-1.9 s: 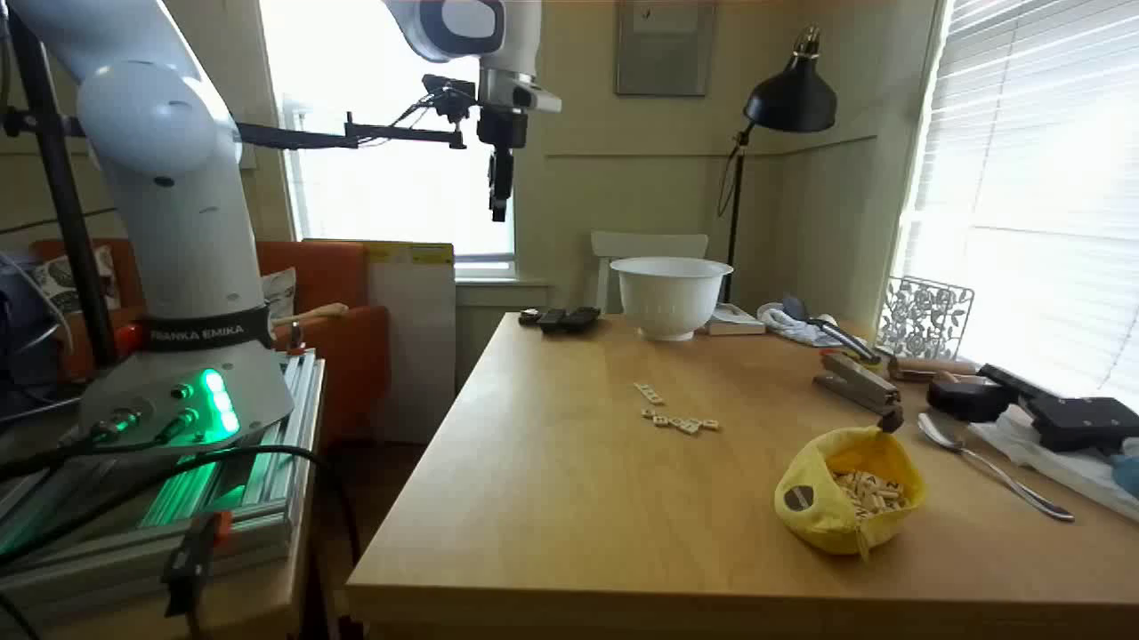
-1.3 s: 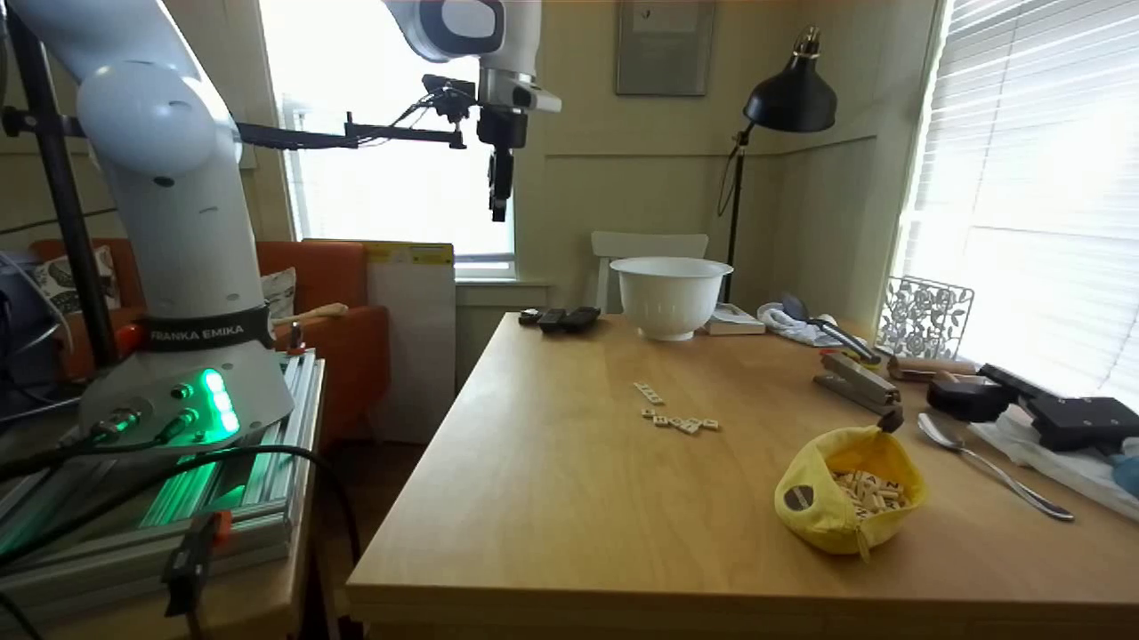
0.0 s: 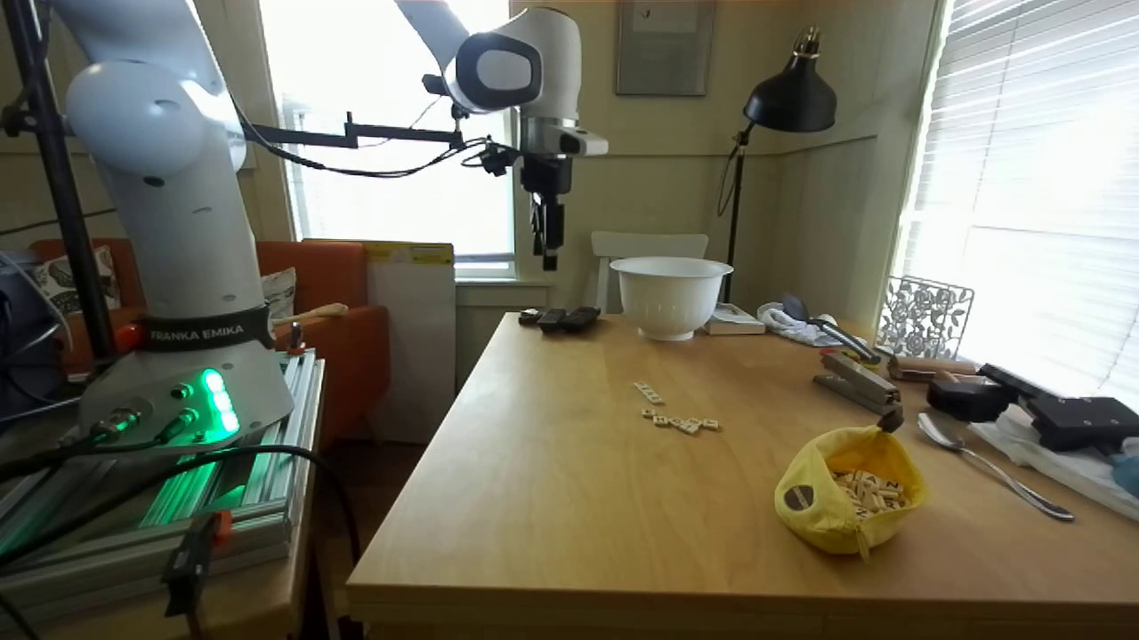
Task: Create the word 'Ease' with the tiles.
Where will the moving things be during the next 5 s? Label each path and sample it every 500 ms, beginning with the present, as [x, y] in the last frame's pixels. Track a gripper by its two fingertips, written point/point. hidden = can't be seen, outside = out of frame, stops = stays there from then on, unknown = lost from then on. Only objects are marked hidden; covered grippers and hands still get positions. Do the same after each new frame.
gripper: [552, 269]/[543, 255] [578, 291]/[562, 278] [595, 308]/[575, 295] [595, 308]/[575, 295] [605, 317]/[584, 304] [620, 337]/[595, 323] [634, 351]/[605, 336] [641, 364]/[612, 349] [643, 375]/[627, 366] [640, 379]/[640, 378] [637, 376]/[637, 375]

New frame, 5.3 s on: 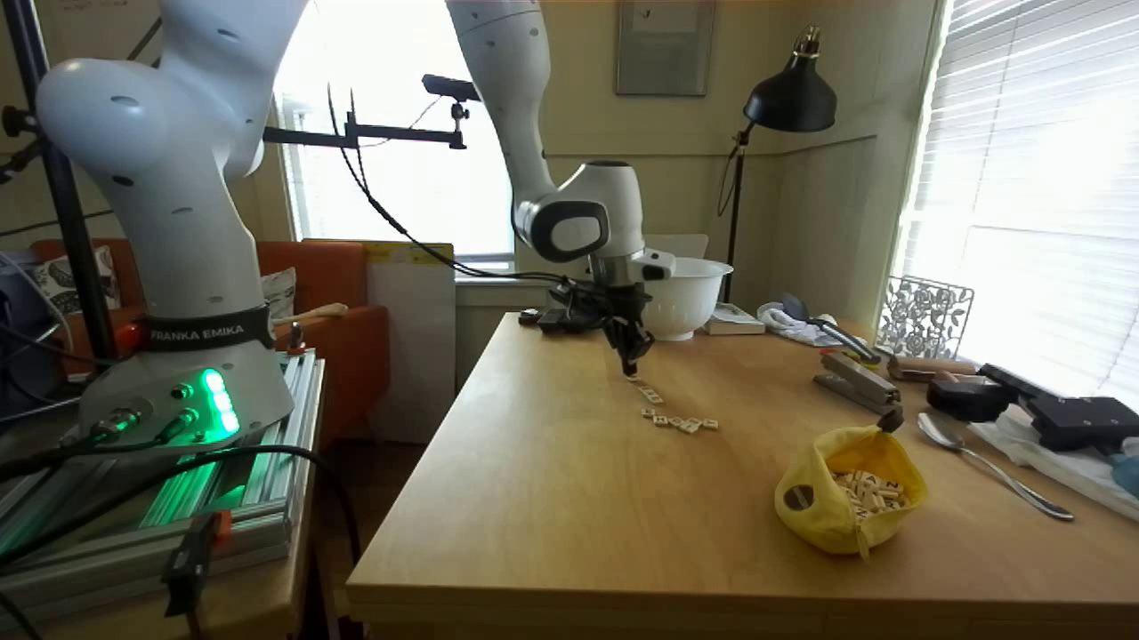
gripper: [631, 372]/[631, 372] [633, 366]/[632, 365] [643, 346]/[643, 346] [642, 352]/[642, 352] [644, 369]/[643, 368] [647, 383]/[646, 383] [642, 393]/[641, 393] [646, 400]/[646, 400] [652, 410]/[652, 410] stops

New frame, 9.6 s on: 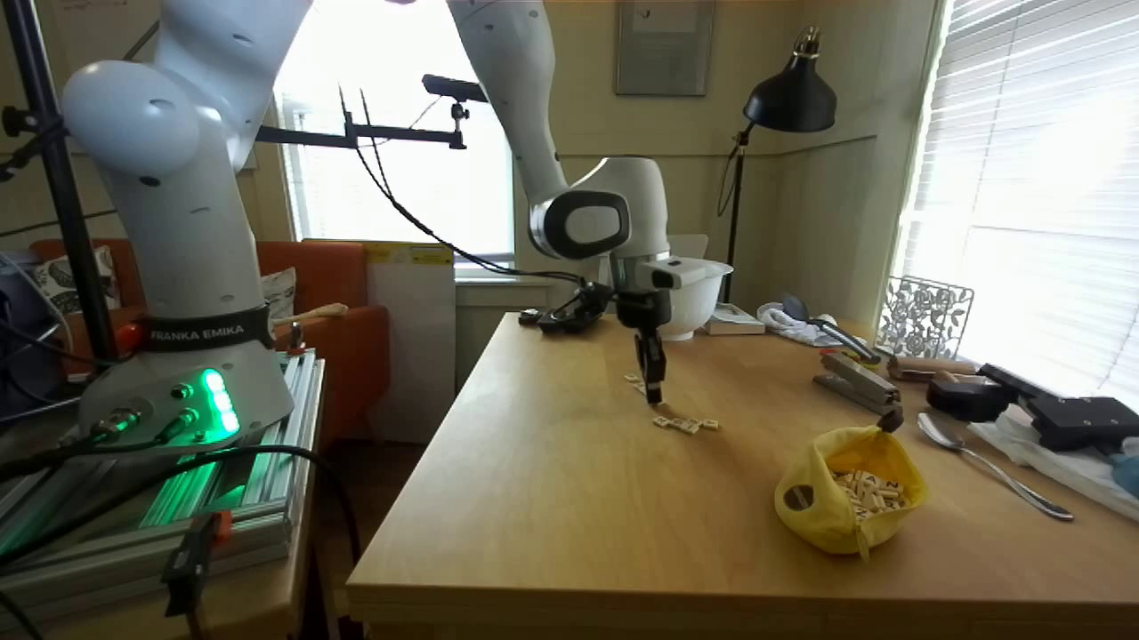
gripper: [655, 400]/[655, 400] [654, 398]/[654, 398] [654, 397]/[654, 397] [658, 391]/[658, 390] [664, 380]/[664, 380] [661, 363]/[661, 363] [644, 358]/[644, 358] [631, 363]/[631, 363] [630, 369]/[630, 369] [633, 374]/[633, 374] [625, 377]/[624, 377]

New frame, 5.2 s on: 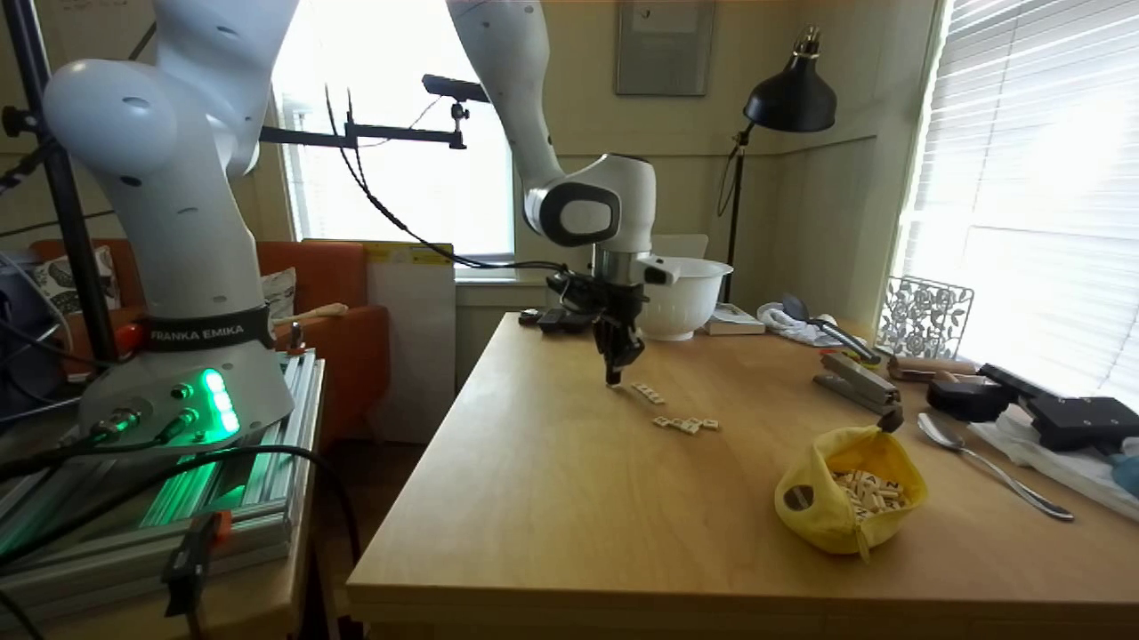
cream letter tile: [618, 388] [611, 402] [614, 409] [614, 409] [614, 409] [614, 409] [614, 409] [614, 409] [614, 409] [619, 413] [634, 421]
gripper: [615, 381]/[614, 381] [611, 398]/[611, 398] [629, 419]/[629, 419] [640, 414]/[640, 414] [649, 389]/[648, 389] [643, 379]/[643, 378] [636, 390]/[636, 390] [624, 398]/[624, 398] [619, 403]/[619, 403] [623, 408]/[623, 408] [639, 416]/[639, 416]

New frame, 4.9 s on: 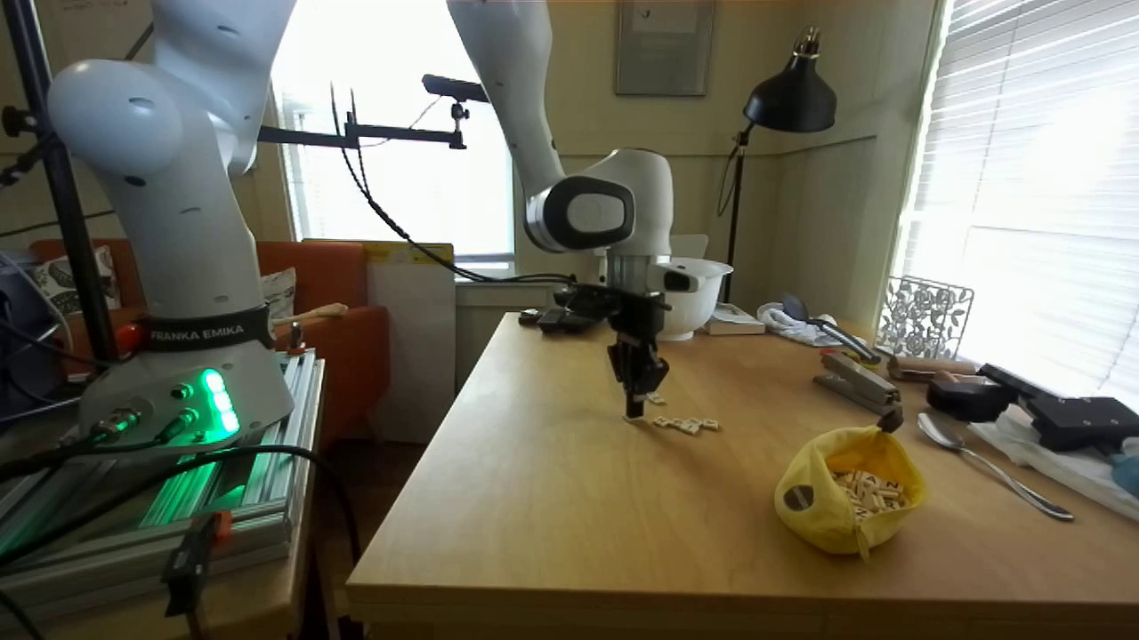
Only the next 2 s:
gripper: [636, 414]/[635, 414] [657, 425]/[656, 425] [656, 411]/[655, 411] [660, 382]/[660, 381] [657, 374]/[649, 370]

